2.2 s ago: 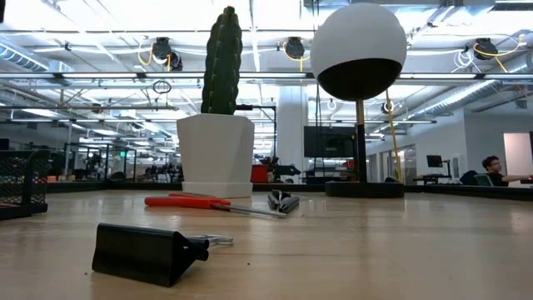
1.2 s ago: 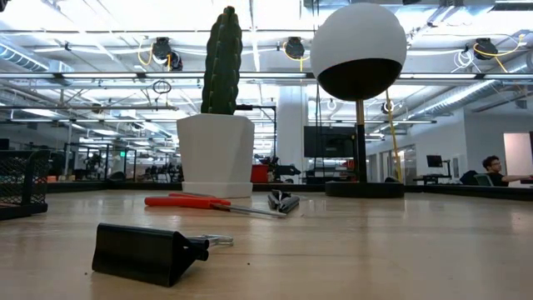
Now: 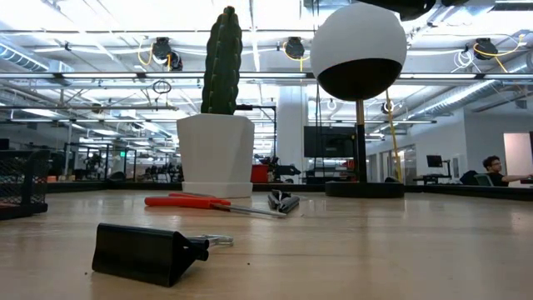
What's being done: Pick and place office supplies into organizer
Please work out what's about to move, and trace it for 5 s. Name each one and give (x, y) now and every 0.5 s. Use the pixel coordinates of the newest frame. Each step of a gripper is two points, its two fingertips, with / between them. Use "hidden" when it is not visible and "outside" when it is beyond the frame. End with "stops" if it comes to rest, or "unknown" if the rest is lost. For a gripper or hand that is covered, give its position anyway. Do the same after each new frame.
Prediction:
robot's left gripper: outside outside outside outside outside outside outside (208, 44)/(231, 0) (215, 98)/(275, 34) (190, 160)/(256, 130) (187, 173)/(264, 135)
robot's right gripper: outside outside outside outside/(332, 5) (316, 82)/(315, 88) (370, 67)/(335, 92) (386, 100)/(345, 118) (458, 215)/(416, 218) outside/(490, 259) outside/(513, 229) outside/(517, 230)

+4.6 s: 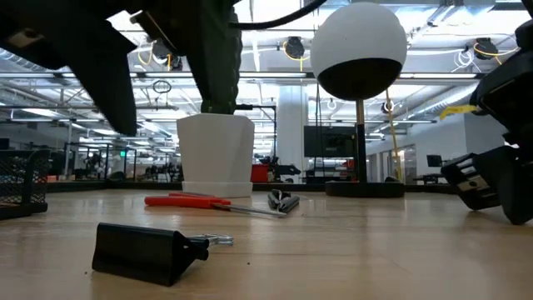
black binder clip: (152, 253) (152, 253) (165, 253) (172, 253) (173, 253) (173, 253) (172, 256) (182, 263) (184, 255) (167, 244) (167, 244)
robot's left gripper: (176, 161)/(243, 132) (180, 201)/(259, 165) (156, 278)/(244, 250) (189, 262)/(273, 232) (196, 274)/(274, 251) outside outside outside (210, 290)/(212, 290) (220, 213)/(223, 213) (350, 98)/(355, 94)
robot's right gripper: outside/(516, 229) outside/(516, 228) outside/(529, 226) outside/(531, 226) outside/(529, 226) outside outside/(530, 227) outside/(530, 227) outside/(525, 217) outside/(523, 215) (531, 154)/(484, 163)

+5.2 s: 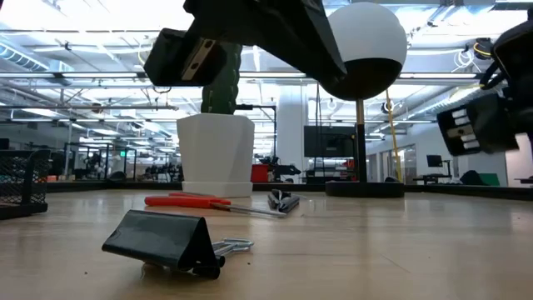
robot's left gripper: (346, 101)/(350, 97) (339, 99)/(343, 95) (335, 91)/(339, 87) (317, 79)/(322, 73) (239, 58)/(247, 49) (177, 166)/(184, 162) (222, 112)/(238, 104) (187, 180)/(275, 155) (175, 226)/(287, 211) (190, 252)/(290, 250) (189, 269)/(278, 269)
robot's right gripper: (515, 115)/(472, 127) outside/(489, 46) (531, 2)/(490, 25) (501, 16)/(469, 35) (501, 16)/(469, 35) (501, 16)/(469, 35) (501, 16)/(469, 35) (501, 15)/(469, 34) stops

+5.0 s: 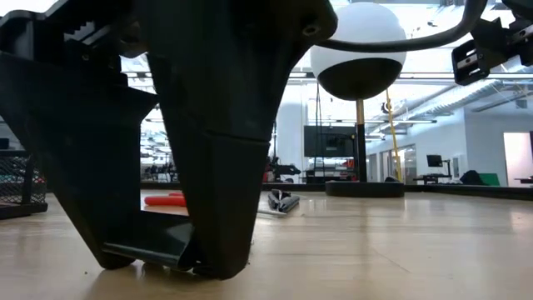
black binder clip: (167, 244) (182, 242) (168, 213) hidden hidden hidden hidden hidden hidden hidden hidden
robot's left gripper: (189, 269)/(278, 269) (213, 263)/(273, 263) (196, 252)/(252, 251) (49, 221)/(48, 233) outside outside outside outside outside (5, 225)/outside outside

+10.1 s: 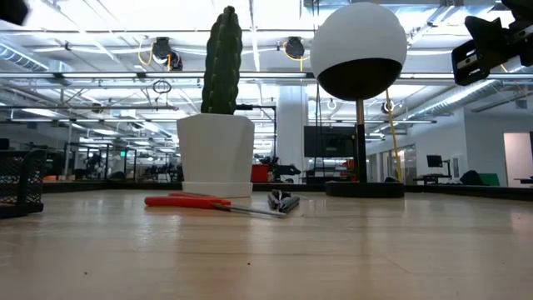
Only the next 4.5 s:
robot's left gripper: outside outside outside (135, 152)/(136, 157) (302, 116)/(320, 112) (303, 129)/(313, 131) (286, 142)/(291, 144) (296, 138)/(303, 139) (289, 169)/(288, 175) (286, 133)/(285, 135)

